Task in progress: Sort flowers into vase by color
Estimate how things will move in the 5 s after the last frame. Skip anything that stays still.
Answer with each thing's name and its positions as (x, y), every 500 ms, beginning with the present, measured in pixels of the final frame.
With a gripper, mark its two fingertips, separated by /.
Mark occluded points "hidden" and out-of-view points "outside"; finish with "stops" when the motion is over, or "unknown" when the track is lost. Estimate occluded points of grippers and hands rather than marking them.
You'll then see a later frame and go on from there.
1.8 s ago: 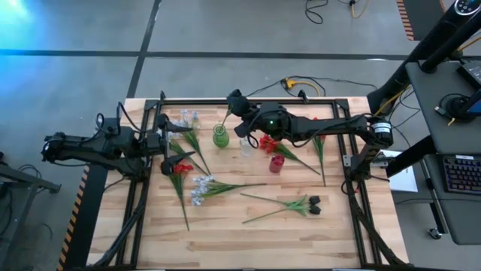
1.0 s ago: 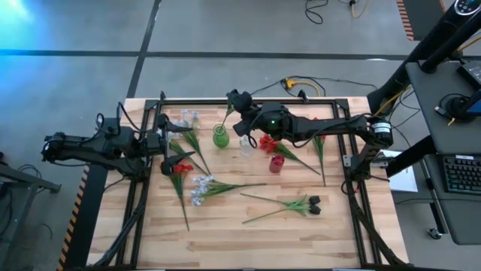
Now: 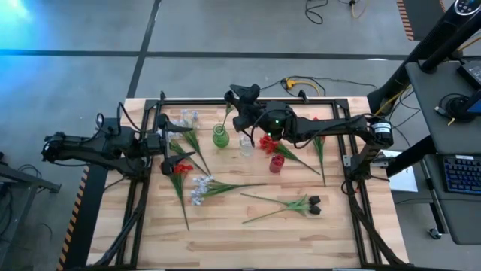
robot's right gripper: (231, 97)/(231, 86) (229, 99)/(234, 83) (228, 102)/(235, 85) (226, 105)/(237, 87) (226, 103)/(239, 87) (227, 105)/(240, 91) (227, 106)/(241, 94) (231, 111)/(245, 101) (234, 110)/(249, 99) (239, 108)/(253, 97) (241, 108)/(256, 96)

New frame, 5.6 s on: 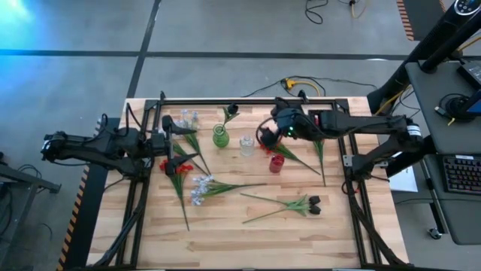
robot's left gripper: (197, 133)/(199, 153) (200, 133)/(202, 153) (205, 146)/(203, 165) (208, 158)/(210, 173) (206, 178)/(209, 194) (197, 191)/(204, 205) (189, 203)/(199, 214) (173, 202)/(187, 211) (173, 201)/(186, 210) (175, 203)/(188, 211) (179, 207)/(183, 210)
robot's right gripper: (260, 129)/(272, 116) (288, 141)/(302, 129) (298, 154)/(311, 141) (296, 166)/(308, 150) (299, 185)/(309, 169) (302, 194)/(312, 177) (302, 192)/(310, 174) (302, 192)/(309, 174) stops

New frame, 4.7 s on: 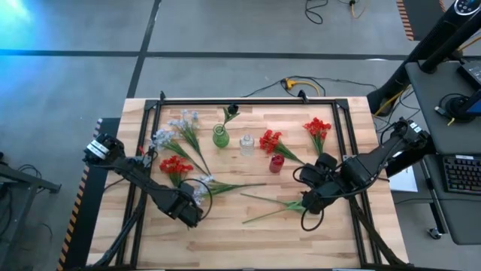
red flower bunch: (178, 185) (190, 185) (193, 185) (189, 185) (187, 181) (186, 178) (186, 169) (199, 169) (211, 170) (221, 174) (227, 184)
light blue flower bunch: (176, 149) (188, 147) (192, 146) stops
robot's left gripper: (176, 205)/(187, 211) (180, 208)/(181, 209) (180, 208)/(180, 208) (175, 207)/(175, 207) (173, 205)/(173, 205) (169, 204)/(169, 204) (167, 195)/(167, 195) (173, 187)/(173, 187) (192, 188)/(192, 188) (202, 184)/(202, 184) (214, 191)/(214, 191)
robot's right gripper: (302, 192)/(308, 174) (300, 194)/(306, 175) (298, 191)/(305, 173) (298, 191)/(305, 173) (296, 189)/(303, 170) (292, 192)/(299, 173) (292, 191)/(298, 172) (289, 187)/(295, 168) (277, 186)/(284, 167) (269, 184)/(277, 165) (267, 192)/(270, 170)

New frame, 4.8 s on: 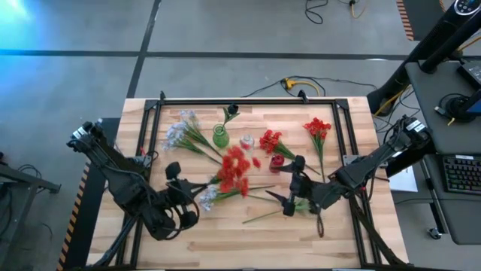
red flower bunch: (224, 178) (230, 190) (234, 189) (237, 188) (237, 186) (242, 186) (243, 184) (245, 183) (245, 183) (250, 175) (255, 148)
robot's left gripper: (207, 186)/(207, 186) (225, 201)/(225, 201) (228, 198)/(228, 198) (236, 197)/(236, 197) (240, 196)/(240, 196) (245, 196)/(245, 196) (246, 195)/(246, 195) (245, 191)/(245, 194) (243, 187)/(245, 198) (240, 187)/(242, 198) (231, 179)/(234, 189)
robot's right gripper: (265, 189)/(271, 168) (266, 197)/(268, 175) (257, 205)/(258, 182) (247, 203)/(248, 179) (240, 202)/(241, 179) (239, 196)/(240, 180) (239, 192)/(240, 185) (239, 189)/(239, 187) (239, 189)/(239, 188) (242, 180)/(242, 179) (245, 146)/(246, 145)

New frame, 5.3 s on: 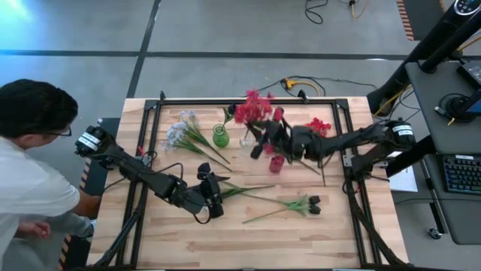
red flower bunch: (254, 118) (255, 104) (255, 107) (255, 107) (255, 107) (255, 107) stops
robot's left gripper: (230, 179)/(234, 189) (230, 179)/(234, 189) (230, 179)/(234, 189) (230, 179)/(234, 189) (230, 179)/(234, 189) (230, 179)/(234, 189) (230, 179)/(234, 189) (230, 179)/(234, 189) (230, 179)/(234, 189) (231, 179)/(234, 189) (240, 194)/(240, 205)

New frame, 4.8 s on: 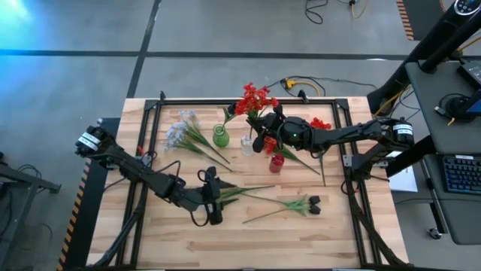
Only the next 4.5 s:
robot's left gripper: (237, 188)/(238, 199) (239, 194)/(240, 206) (244, 201)/(243, 212) (244, 201)/(244, 212) (240, 195)/(240, 207) (237, 192)/(237, 203) (236, 191)/(237, 203) (235, 188)/(236, 200) (235, 188)/(236, 200) (234, 184)/(236, 196)

